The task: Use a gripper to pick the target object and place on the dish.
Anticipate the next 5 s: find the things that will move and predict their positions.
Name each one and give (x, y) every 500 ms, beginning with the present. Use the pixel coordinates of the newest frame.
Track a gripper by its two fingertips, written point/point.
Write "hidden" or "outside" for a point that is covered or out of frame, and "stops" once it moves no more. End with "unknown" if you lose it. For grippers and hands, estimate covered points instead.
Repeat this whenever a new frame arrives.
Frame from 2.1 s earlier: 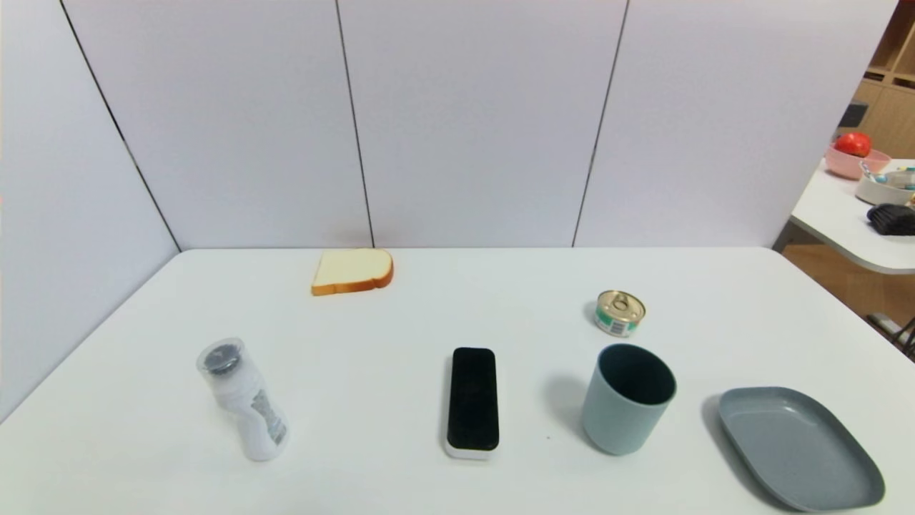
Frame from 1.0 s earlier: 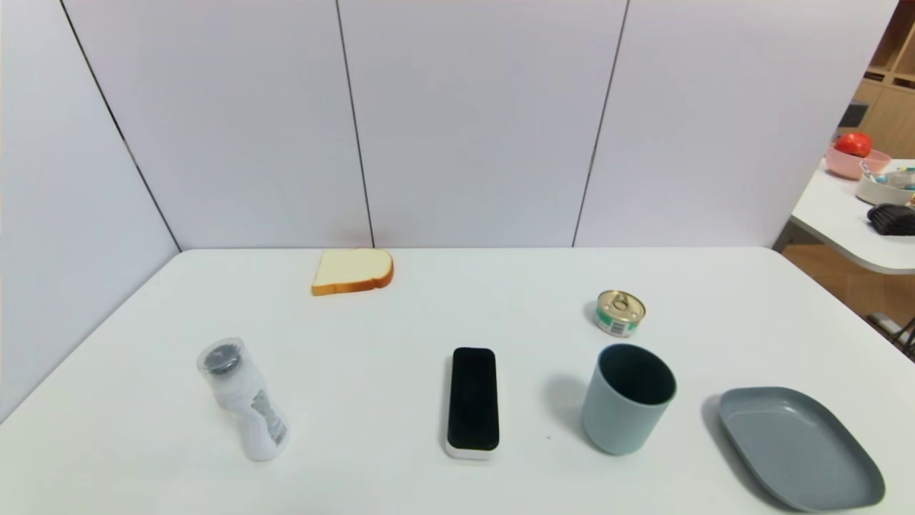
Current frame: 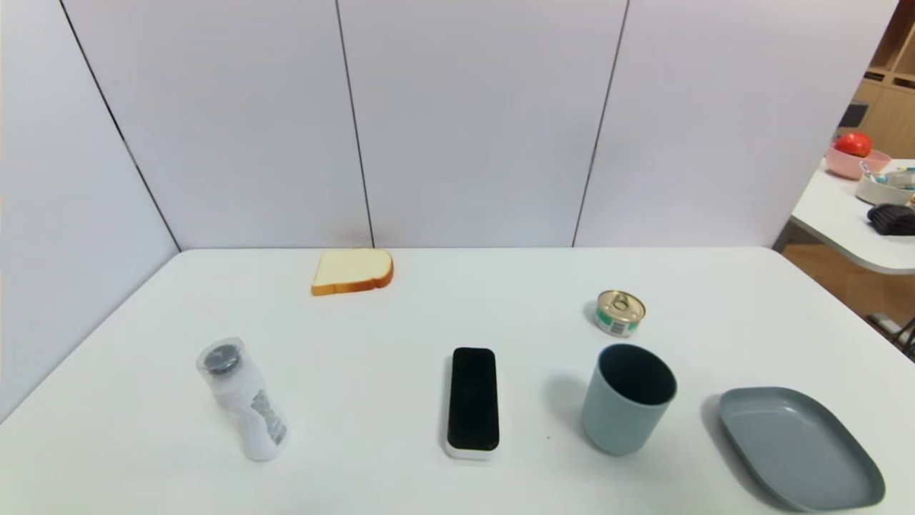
robot's right gripper: outside outside outside outside (487, 150)/(583, 144) (459, 254)/(552, 248) (435, 313)/(522, 304) (428, 354)/(511, 342) (435, 384)/(516, 368) (431, 400)/(510, 382) (430, 413)/(507, 393)

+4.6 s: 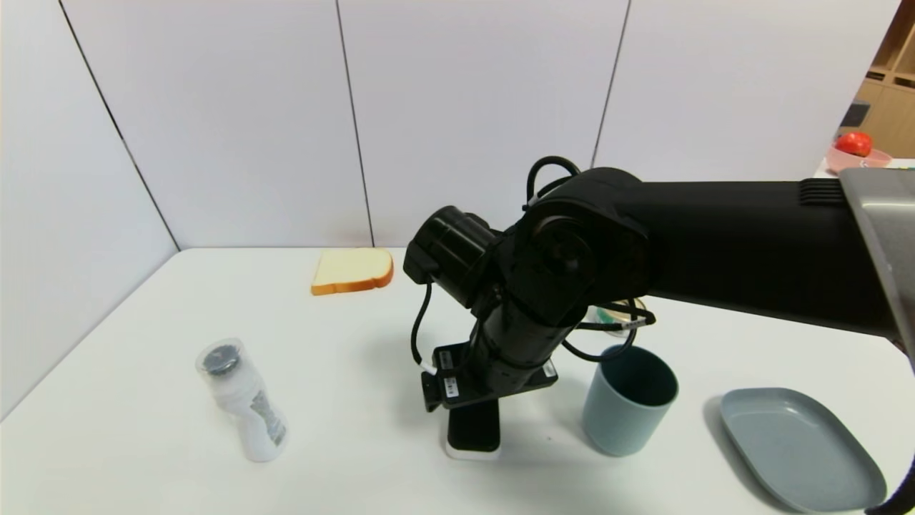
black and white board eraser: (473, 402) (473, 402) (474, 403) (476, 403) (476, 403) (476, 404) (476, 406) (472, 386) (474, 346) (493, 278) (518, 202)
robot's right gripper: (430, 404)/(509, 385) (430, 415)/(506, 394) (426, 403)/(499, 385) (436, 394)/(508, 378) (432, 400)/(504, 381) (432, 401)/(503, 382) (450, 396)/(490, 385) (447, 384)/(486, 372) (452, 347)/(490, 333) (454, 273)/(492, 261) (489, 204)/(526, 193)

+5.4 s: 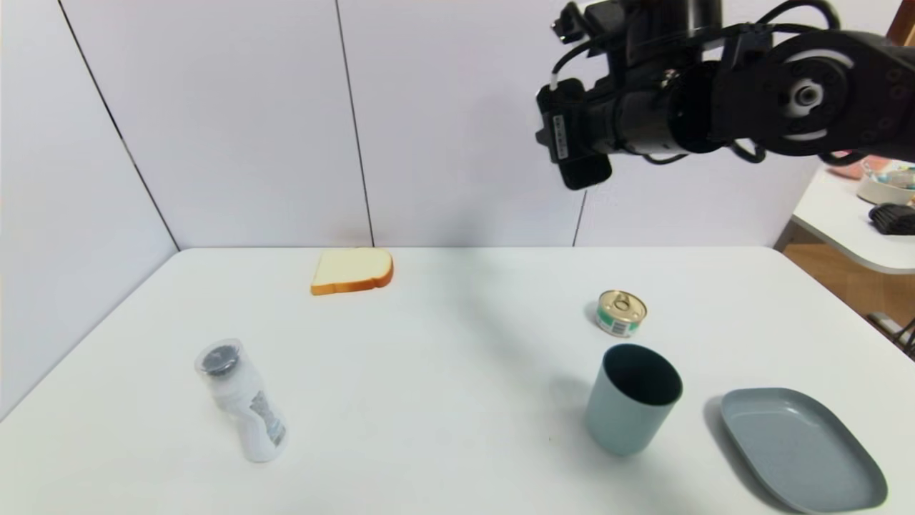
black and white board eraser: (572, 136) (711, 65) (866, 82) (892, 280) (897, 430) (891, 418) (857, 413) (835, 415) (822, 425) (810, 425) (802, 436)
robot's right gripper: (547, 133)/(588, 119) (683, 54)/(738, 38) (834, 72)/(892, 59) (876, 277)/outside (875, 454)/outside (870, 412)/outside (828, 404)/(875, 389) (806, 418)/(850, 405) (794, 422)/(837, 409) (780, 421)/(832, 405) (772, 417)/(841, 397)

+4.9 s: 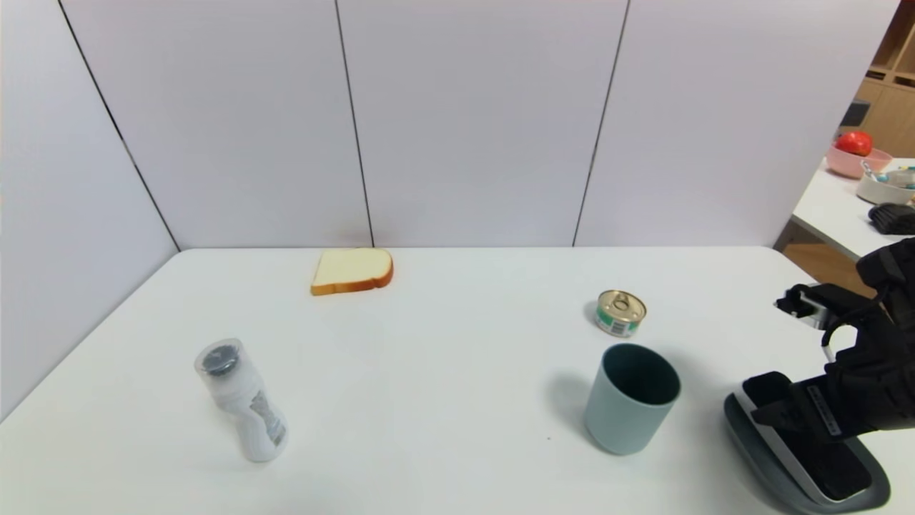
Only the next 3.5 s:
robot's right gripper: (773, 422)/(838, 402) (791, 324)/(876, 302) outside outside stops

